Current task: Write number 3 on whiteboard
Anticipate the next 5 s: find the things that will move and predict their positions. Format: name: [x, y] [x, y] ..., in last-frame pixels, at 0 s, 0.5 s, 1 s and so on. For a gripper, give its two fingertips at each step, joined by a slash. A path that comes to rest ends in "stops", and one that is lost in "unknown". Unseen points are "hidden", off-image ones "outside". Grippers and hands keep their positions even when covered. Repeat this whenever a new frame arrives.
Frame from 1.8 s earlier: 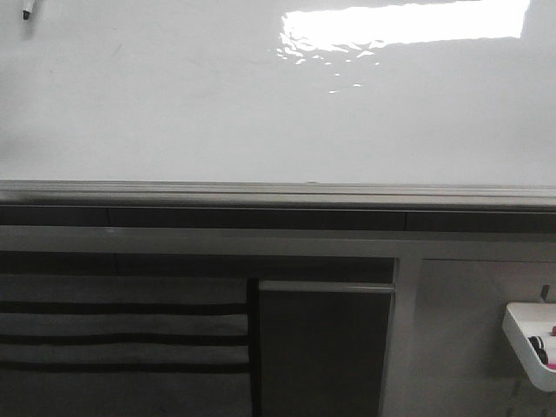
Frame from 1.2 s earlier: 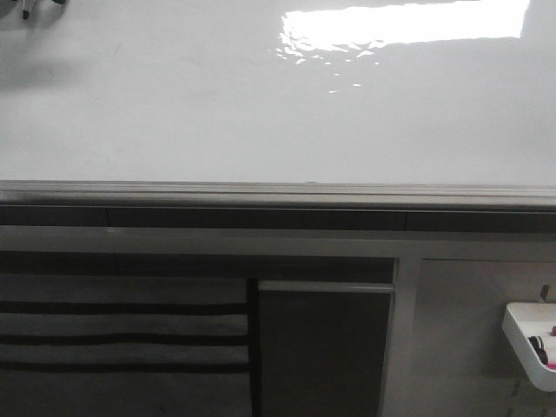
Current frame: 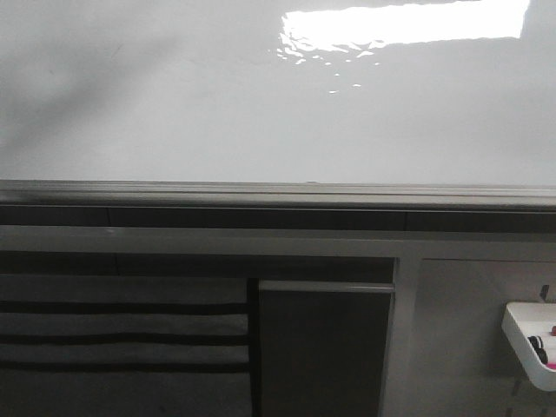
white marker with taped red magnet: hidden hidden hidden [176, 47] [177, 48] [178, 50] [207, 54] [254, 61] [329, 3] [417, 9] [303, 13]
left gripper: outside outside outside [136, 102]/[146, 48] [136, 103]/[147, 49] [137, 104]/[148, 51] [142, 104]/[160, 54] [150, 103]/[178, 59] [85, 17]/[100, 0] outside outside
right gripper: outside outside outside [196, 24]/[248, 26] [209, 30]/[244, 33] [214, 33]/[245, 36] [239, 39]/[268, 43] [279, 49]/[306, 52] outside outside outside

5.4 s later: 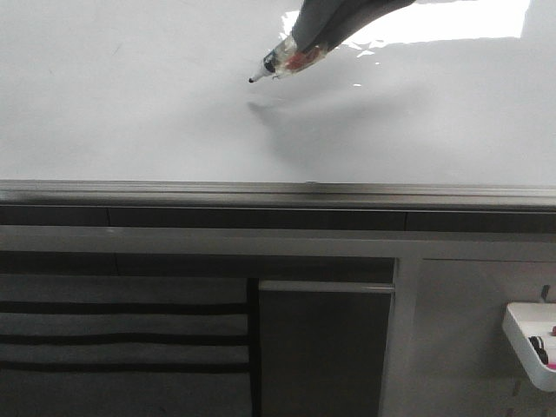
white marker with taped red magnet: [301, 52] [351, 76] [360, 132] [259, 101] [314, 21] [337, 32] [338, 32] [337, 30] [269, 32] [130, 40] [49, 57]
left gripper: outside outside outside outside [17, 75]/[33, 36] [250, 101]/[248, 57] [276, 99]/[272, 53] [290, 96]/[285, 48] [231, 94]/[225, 44] [114, 97]/[105, 40] [48, 111]/[40, 52]
right gripper: [298, 43]/[321, 48] [348, 67]/[372, 73] [355, 122]/[381, 128] [255, 92]/[280, 96] [360, 0]/[375, 2] [379, 12]/[401, 17] [379, 13]/[402, 17] [378, 12]/[401, 16] [376, 10]/[399, 14] outside outside

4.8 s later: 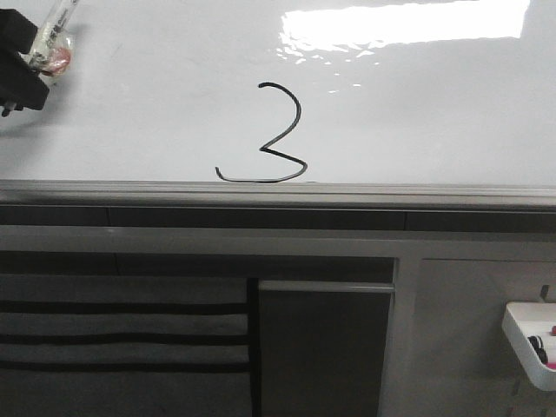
white marker with taped red magnet: [47, 45] [53, 76] stops
left gripper: [44, 99]/[33, 38] [53, 128]/[50, 72] [54, 129]/[50, 75] [65, 117]/[43, 54] outside outside outside outside outside outside outside

